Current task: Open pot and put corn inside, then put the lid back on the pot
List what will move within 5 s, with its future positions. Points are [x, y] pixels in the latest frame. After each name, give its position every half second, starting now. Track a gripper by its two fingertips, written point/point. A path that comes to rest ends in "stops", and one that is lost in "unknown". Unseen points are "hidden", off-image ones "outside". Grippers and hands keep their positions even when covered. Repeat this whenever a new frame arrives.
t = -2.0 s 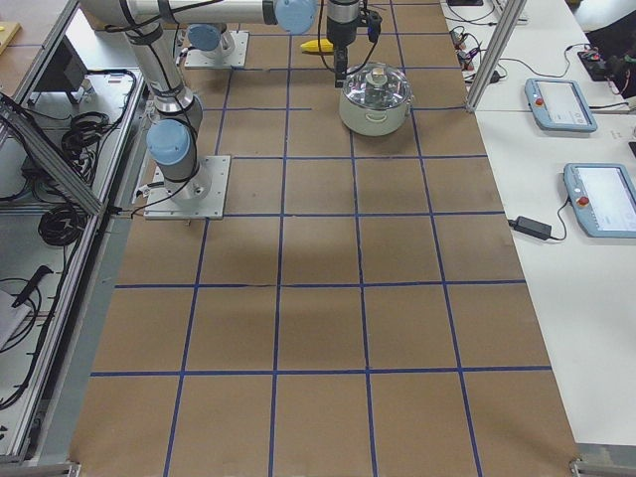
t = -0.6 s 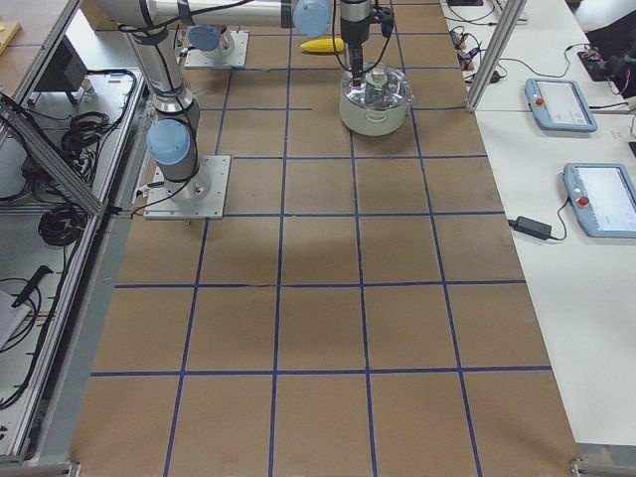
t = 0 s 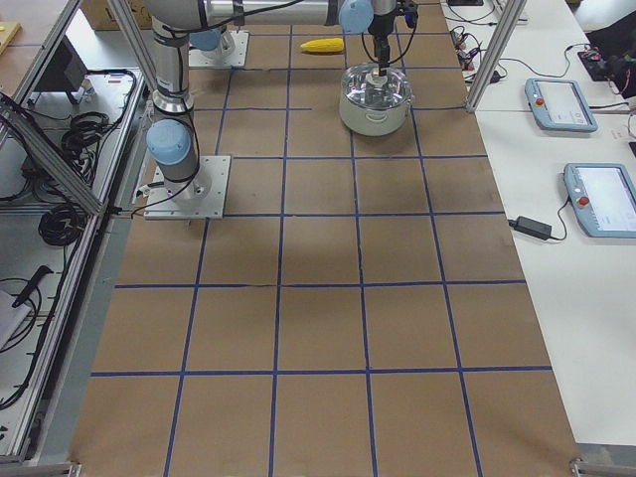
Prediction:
glass pot lid: [377, 85] [377, 85] [377, 85] [377, 85] [377, 85] [377, 86] [377, 87] [377, 87] [383, 78] [389, 70] [394, 75]
right gripper: [383, 77]/[382, 71] [388, 78]/[387, 72] [388, 79]/[387, 73] [388, 80]/[387, 74] [388, 81]/[387, 75] [386, 82]/[386, 76] [385, 82]/[385, 77] [384, 82]/[384, 77] [392, 72]/[391, 67] [399, 63]/[398, 57] [404, 67]/[403, 61]
left gripper: outside outside outside outside outside outside outside outside outside [335, 9]/[335, 4] [334, 22]/[334, 16]

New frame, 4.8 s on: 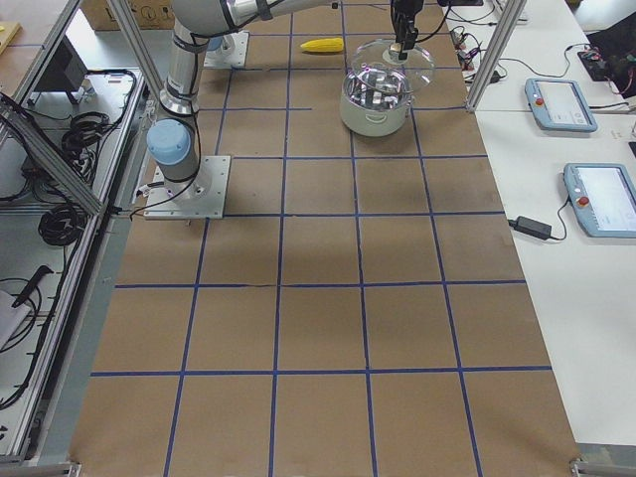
glass pot lid: [393, 66] [396, 84] [399, 94] [401, 99] [402, 102] [402, 103] [402, 103] [402, 103] [401, 102] [400, 96] [399, 91]
yellow corn cob: [323, 46] [323, 46] [323, 45] [323, 45] [334, 43] [353, 41] [373, 39] [375, 60] [376, 79] [376, 89] [376, 99]
right gripper: [402, 59]/[401, 53] [406, 76]/[405, 69] [408, 86]/[407, 79] [410, 90]/[409, 83] [411, 93]/[410, 86] [411, 94]/[410, 87] [411, 94]/[410, 87] [411, 95]/[410, 88] [411, 94]/[410, 87] [410, 89]/[409, 82] [410, 83]/[409, 76]
left gripper: [335, 9]/[335, 4] [332, 34]/[332, 29] [331, 47]/[331, 41] [330, 49]/[330, 42] [341, 48]/[341, 41] [361, 45]/[361, 38] [381, 42]/[381, 35] [383, 63]/[383, 56] [385, 80]/[385, 73] outside outside

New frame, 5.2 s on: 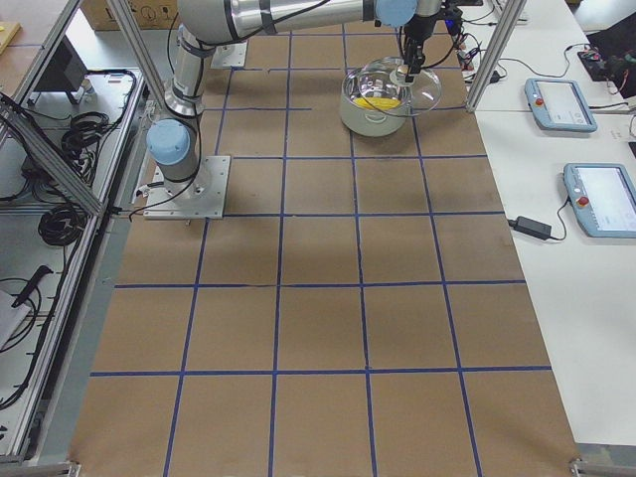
glass pot lid: [399, 88] [391, 84] [382, 84] stops
right gripper: [409, 81]/[408, 75] [401, 79]/[400, 73] [390, 79]/[389, 74] [386, 80]/[385, 75] [386, 80]/[385, 75] [386, 80]/[385, 75] [386, 80]/[385, 75] [386, 80]/[385, 75] [386, 80]/[385, 74] [393, 79]/[392, 72] [402, 77]/[401, 70]

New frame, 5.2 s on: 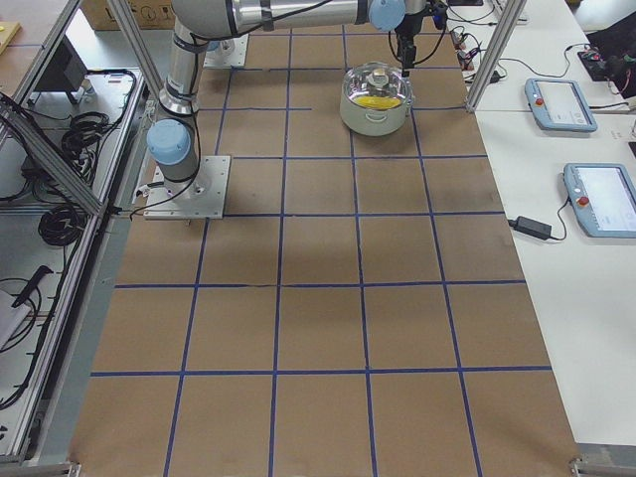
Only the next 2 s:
right gripper: [405, 77]/[404, 70] [376, 76]/[376, 69] [352, 76]/[352, 69] [343, 77]/[343, 70] [337, 78]/[337, 71]

